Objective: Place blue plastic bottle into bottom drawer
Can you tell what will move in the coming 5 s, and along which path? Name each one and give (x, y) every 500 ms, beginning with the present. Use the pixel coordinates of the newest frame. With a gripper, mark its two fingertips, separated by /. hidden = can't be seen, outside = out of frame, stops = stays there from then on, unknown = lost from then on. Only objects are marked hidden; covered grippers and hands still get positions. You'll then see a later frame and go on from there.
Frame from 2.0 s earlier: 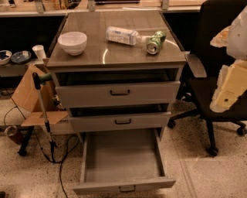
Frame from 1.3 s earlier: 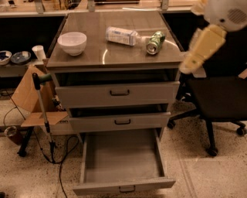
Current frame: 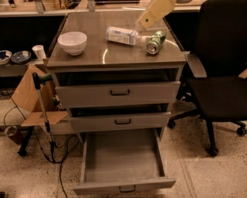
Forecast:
robot gripper with yellow fingers: (139, 29)/(138, 26) (127, 34)/(127, 30) (116, 36)/(115, 32) (106, 35)/(105, 31) (104, 33)/(104, 30) (105, 33)/(105, 30) (107, 33)/(107, 30) (110, 34)/(109, 30) (112, 36)/(112, 32) (113, 37)/(113, 32) (114, 38)/(116, 32)

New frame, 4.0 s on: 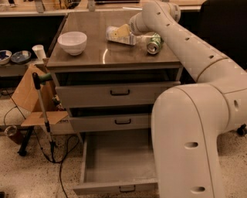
clear plastic bottle with blue label: (125, 36) (125, 36) (122, 37) (120, 35) (120, 29) (120, 23) (124, 16) (131, 12) (141, 14) (156, 34) (166, 65)
robot gripper with yellow fingers: (112, 36)/(112, 32) (113, 37)/(113, 32) (114, 38)/(116, 32) (116, 38)/(118, 31) (116, 33)/(118, 26) (117, 28)/(119, 21) (121, 21)/(123, 15) (127, 17)/(129, 11) (137, 20)/(139, 13) (154, 39)/(155, 31) (167, 68)/(167, 60)

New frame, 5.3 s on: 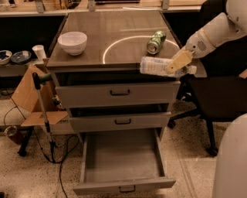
clear plastic bottle with blue label: (166, 67) (165, 70) (164, 84) (160, 105) (147, 131) (147, 133) (144, 137) (132, 149) (121, 158) (115, 163) (118, 160)
robot gripper with yellow fingers: (166, 72)/(166, 63) (165, 73)/(165, 65) (165, 89)/(165, 79) (162, 110)/(161, 100) (150, 135)/(148, 126) (150, 137)/(148, 128) (146, 142)/(144, 132) (132, 154)/(133, 144) (121, 162)/(122, 154) (114, 167)/(116, 159) (117, 165)/(119, 156)

